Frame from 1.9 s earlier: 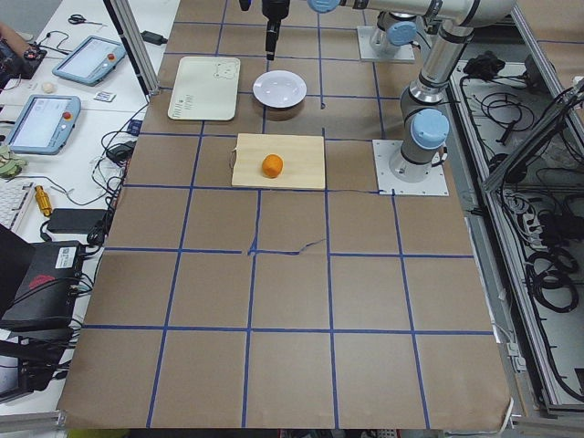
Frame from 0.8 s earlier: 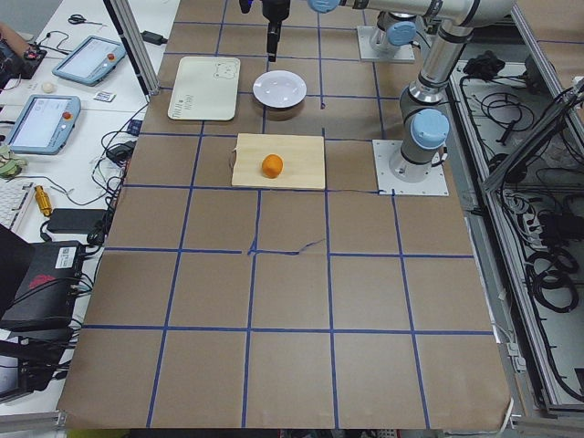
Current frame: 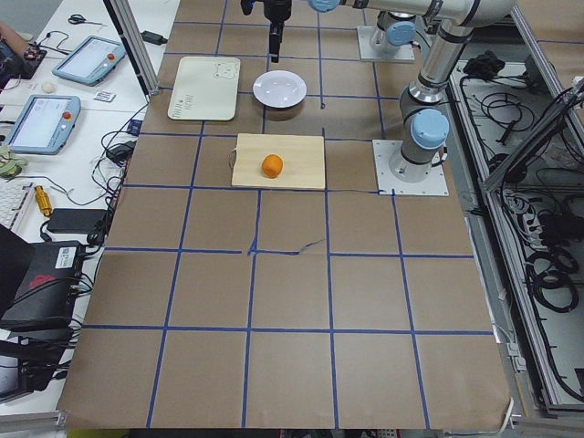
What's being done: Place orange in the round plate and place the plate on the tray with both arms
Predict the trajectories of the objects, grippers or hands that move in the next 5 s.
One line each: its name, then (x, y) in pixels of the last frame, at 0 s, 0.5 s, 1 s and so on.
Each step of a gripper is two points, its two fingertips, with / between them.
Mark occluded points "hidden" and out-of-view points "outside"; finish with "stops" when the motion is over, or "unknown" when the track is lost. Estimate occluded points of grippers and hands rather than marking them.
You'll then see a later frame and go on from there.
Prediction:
orange: (272, 166) (272, 166) (272, 166) (272, 166) (271, 164) (270, 162) (271, 141) (273, 107) (279, 96) (286, 88) (289, 89)
robot's left gripper: (275, 63)/(279, 44) (275, 63)/(278, 45) (271, 89)/(274, 71) (270, 136)/(274, 119) (269, 167)/(277, 150) (270, 170)/(277, 156) (266, 152)/(268, 139) (278, 109)/(276, 96) (289, 91)/(285, 79) (287, 90)/(282, 75) (278, 77)/(275, 61)

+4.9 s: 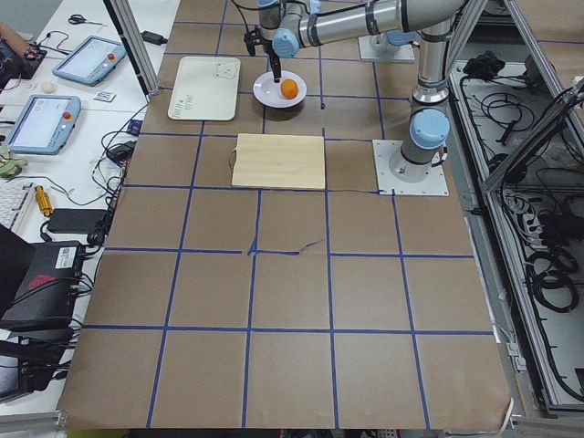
robot's left gripper: (278, 81)/(275, 65) (282, 54)/(280, 37) (265, 53)/(268, 35) stops
robot's right gripper: outside outside (270, 28)/(272, 25) (274, 57)/(275, 56) (275, 68)/(277, 68) (275, 73)/(277, 74) (277, 75)/(279, 76) (280, 78)/(283, 78) (282, 80)/(284, 81) stops

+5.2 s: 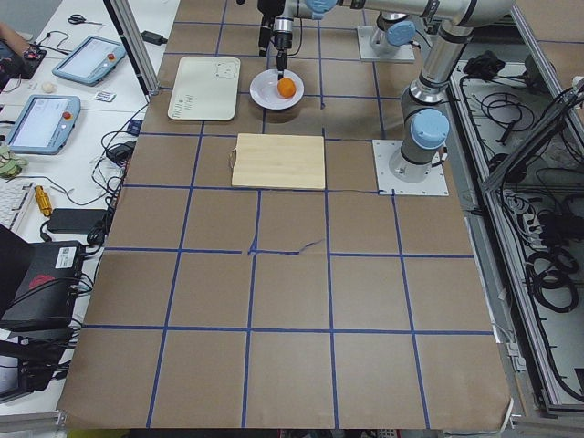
orange: (287, 88) (282, 85) (270, 81) (243, 71) (229, 71) (220, 74) (211, 78) stops
white round plate: (276, 89) (273, 87) (261, 82) (233, 71) (219, 71) (210, 74) (201, 78) stops
robot's right gripper: (282, 82)/(283, 82) (282, 81)/(283, 81) (273, 75)/(273, 75) (244, 63)/(245, 64) (219, 68)/(220, 68) (211, 69)/(212, 70) (210, 70)/(211, 70) (209, 67)/(212, 67) (208, 47)/(219, 45) (226, 17)/(235, 10) outside

